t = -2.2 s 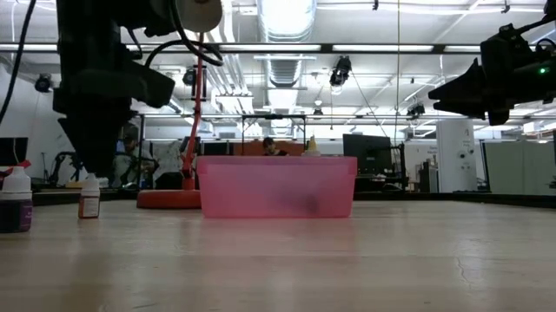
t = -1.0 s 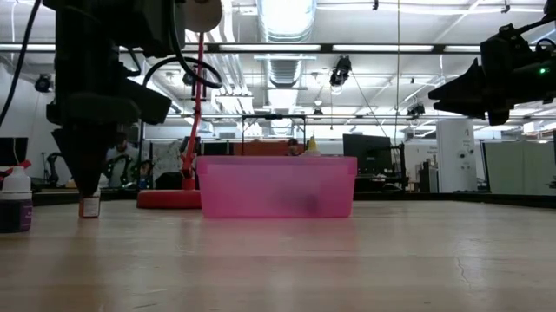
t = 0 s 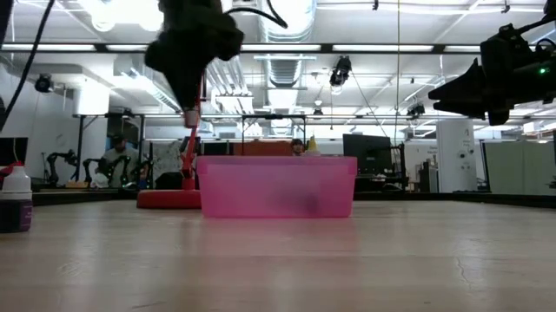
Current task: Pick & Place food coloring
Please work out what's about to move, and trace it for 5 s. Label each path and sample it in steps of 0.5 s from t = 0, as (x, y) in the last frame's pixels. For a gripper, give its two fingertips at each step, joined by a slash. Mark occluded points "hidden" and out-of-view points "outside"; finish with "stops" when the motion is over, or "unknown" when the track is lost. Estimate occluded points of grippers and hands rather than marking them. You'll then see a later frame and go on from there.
robot's left gripper: (196, 110)/(198, 109) (252, 138)/(255, 138) (277, 168)/(279, 168) (281, 185)/(283, 186) (280, 188)/(285, 189) (286, 179)/(291, 181) (254, 140)/(269, 140) (201, 96)/(218, 88) (88, 126)/(101, 122) outside/(8, 153) outside

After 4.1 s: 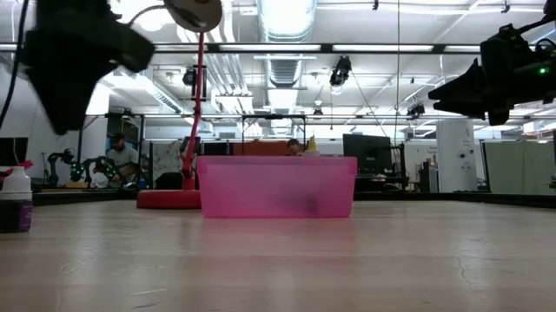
small white bottle with dark label: hidden hidden hidden hidden hidden hidden (20, 148) (93, 124) (176, 116) (246, 139) hidden
robot's left gripper: (68, 132)/(81, 128) outside outside outside outside outside outside/(0, 144) (93, 112)/(95, 111) (187, 102)/(189, 100) (251, 136)/(253, 135) (272, 176)/(273, 176)

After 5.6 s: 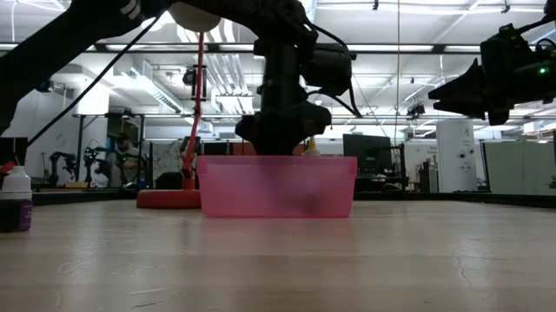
bottle with purple label: (15, 200) (15, 200) (15, 200) (15, 200) (15, 200) (15, 200) (15, 200) (15, 200) (10, 199) (149, 89) (248, 122)
robot's left gripper: (274, 183)/(277, 183) (274, 183)/(278, 183) (273, 163)/(278, 162) (232, 114)/(249, 107) (132, 128)/(146, 119) (52, 179)/(60, 178) (27, 201)/(34, 199) (24, 207)/(26, 208) (24, 204)/(24, 204) (164, 101)/(166, 98) (252, 135)/(256, 133)

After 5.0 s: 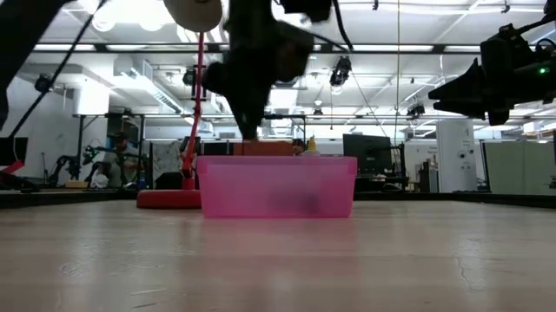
bottle with purple label: (248, 122) (278, 168) (283, 192) stops
robot's left gripper: (252, 135)/(256, 133) (281, 183)/(285, 183) (277, 201)/(281, 202) (282, 198)/(290, 199) (267, 160)/(280, 160) (248, 74)/(252, 57) outside outside (53, 75)/outside (25, 136)/outside outside

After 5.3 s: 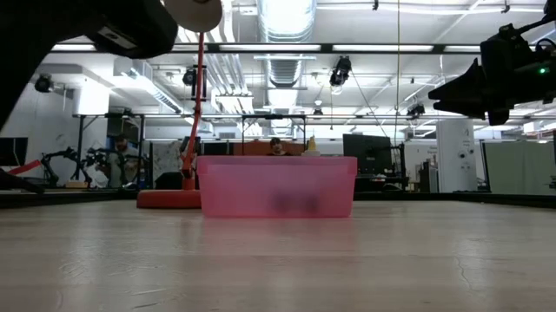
tall orange food coloring bottle: hidden (166, 33) (220, 46) (278, 80) (302, 113) (306, 135) (310, 157) (313, 171) stops
robot's left gripper: outside (156, 50)/(130, 30) (238, 53)/(231, 41) (284, 92)/(286, 86) (309, 125)/(313, 122) (310, 139)/(315, 137) (314, 153)/(319, 152) (315, 168)/(320, 168) stops

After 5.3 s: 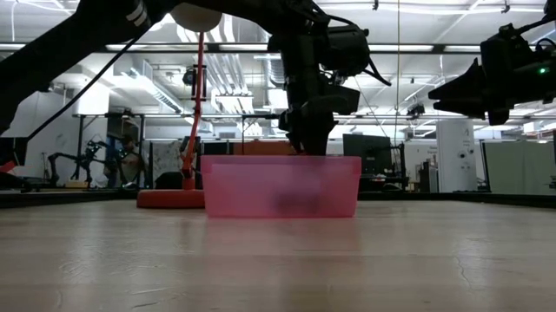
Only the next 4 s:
robot's left gripper: (314, 169)/(319, 169) (313, 168)/(320, 169) (302, 128)/(309, 129) (260, 62)/(270, 53) (136, 45)/(146, 32) outside outside outside outside

